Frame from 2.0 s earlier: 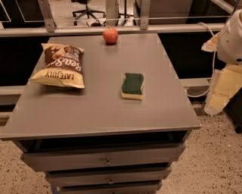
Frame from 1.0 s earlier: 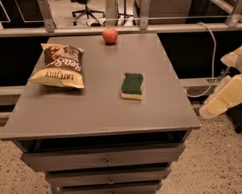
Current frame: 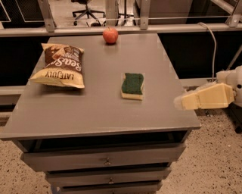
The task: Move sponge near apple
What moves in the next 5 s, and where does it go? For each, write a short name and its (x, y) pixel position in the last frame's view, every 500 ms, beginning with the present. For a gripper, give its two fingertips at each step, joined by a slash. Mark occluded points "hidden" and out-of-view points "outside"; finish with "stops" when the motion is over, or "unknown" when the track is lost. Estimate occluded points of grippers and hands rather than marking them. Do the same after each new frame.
robot gripper: (175, 103)/(217, 75) (157, 99)/(200, 75) (143, 95)/(187, 71) (134, 94)/(178, 69) (130, 99)/(175, 71) (125, 105)/(172, 74) (116, 105)/(163, 78) (113, 105)/(159, 80) (110, 103)/(157, 80) (110, 99)/(151, 81) (115, 91)/(140, 83)

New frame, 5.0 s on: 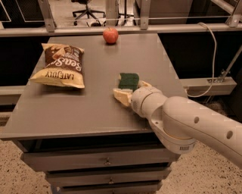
green and yellow sponge: (128, 85) (133, 67) (133, 58) (129, 56) (126, 53) (130, 49) (135, 44) (135, 38) (133, 36) (129, 38) (125, 41)
robot gripper: (115, 91)/(140, 83) (120, 74)/(146, 66) (121, 66)/(146, 56) (119, 64)/(141, 53) (116, 62)/(137, 50) (121, 57)/(141, 45) (126, 52)/(146, 41) (126, 45)/(144, 35) (126, 43)/(143, 34) (122, 44)/(139, 35) (118, 46)/(135, 37)

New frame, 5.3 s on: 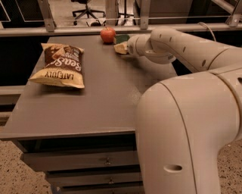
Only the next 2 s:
green and yellow sponge: (122, 42) (119, 45) (118, 46) (119, 47) (120, 48)
robot gripper: (115, 47)/(132, 38) (111, 50)/(133, 38) (109, 53)/(137, 38) (111, 55)/(145, 39) (123, 55)/(157, 42)

